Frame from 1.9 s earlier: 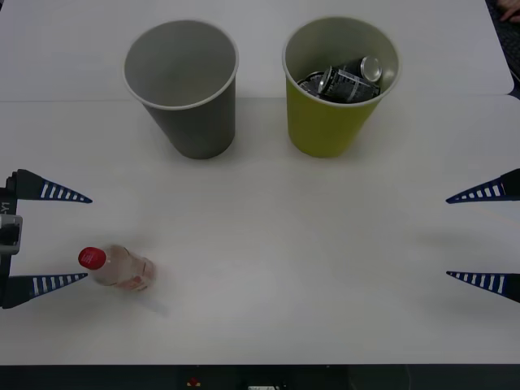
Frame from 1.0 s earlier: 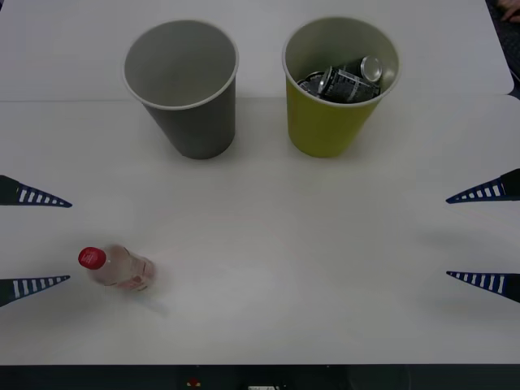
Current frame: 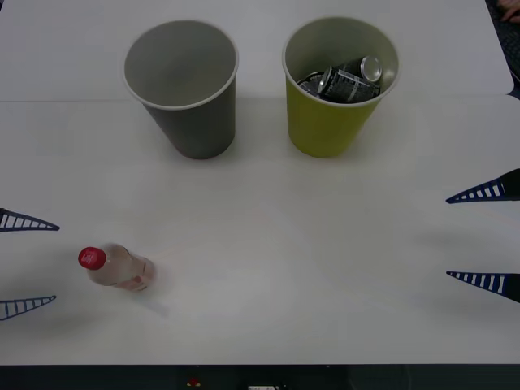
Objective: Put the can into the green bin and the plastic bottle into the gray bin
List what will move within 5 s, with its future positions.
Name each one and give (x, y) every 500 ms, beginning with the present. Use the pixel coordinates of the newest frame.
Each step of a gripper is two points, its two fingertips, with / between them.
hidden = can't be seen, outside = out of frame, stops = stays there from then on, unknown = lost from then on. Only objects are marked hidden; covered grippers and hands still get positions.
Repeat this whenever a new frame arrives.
plastic bottle with red cap: (119, 269) (119, 269) (119, 269) (119, 269) (119, 269) (119, 268) (120, 268) (117, 264) (108, 245) (102, 216) (101, 181)
robot's left gripper: (52, 298)/(55, 234) (61, 303)/(58, 243) (77, 308)/(71, 251) (104, 303)/(91, 250) (129, 299)/(114, 249) (146, 294)/(129, 245) (140, 277)/(135, 260) (138, 269)/(135, 258) (127, 254)/(125, 242) (119, 228)/(117, 217) (115, 197)/(113, 185)

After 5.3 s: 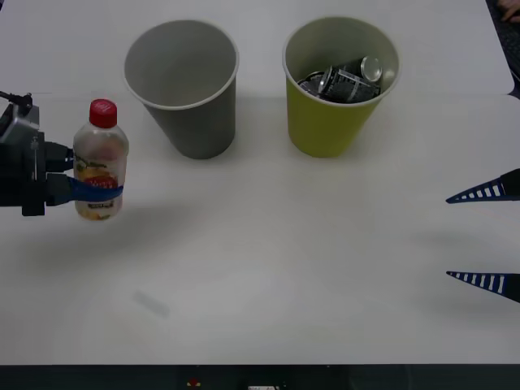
plastic bottle with red cap: (101, 163) (118, 120) (136, 77) (154, 38) (169, 57) (184, 76) (191, 95) (179, 101) stops
robot's left gripper: (119, 181)/(117, 170) (117, 138)/(114, 127) (123, 87)/(119, 79) (172, 46)/(164, 40) (198, 22)/(190, 16) (203, 24)/(187, 9) (205, 38)/(173, 4) (163, 64)/(143, 22) (132, 105)/(118, 50) (110, 154)/(102, 93) (88, 204)/(86, 140)

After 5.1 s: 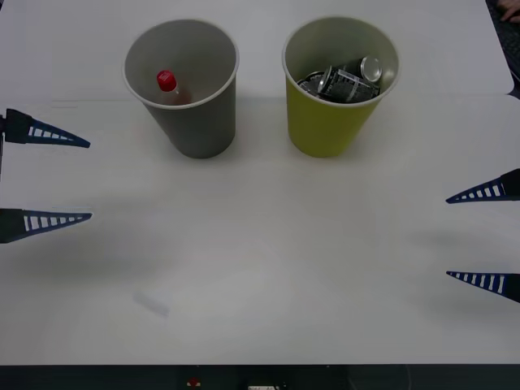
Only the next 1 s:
robot's left gripper: (84, 218)/(83, 153) (67, 269)/(76, 202) (64, 292)/(77, 223)

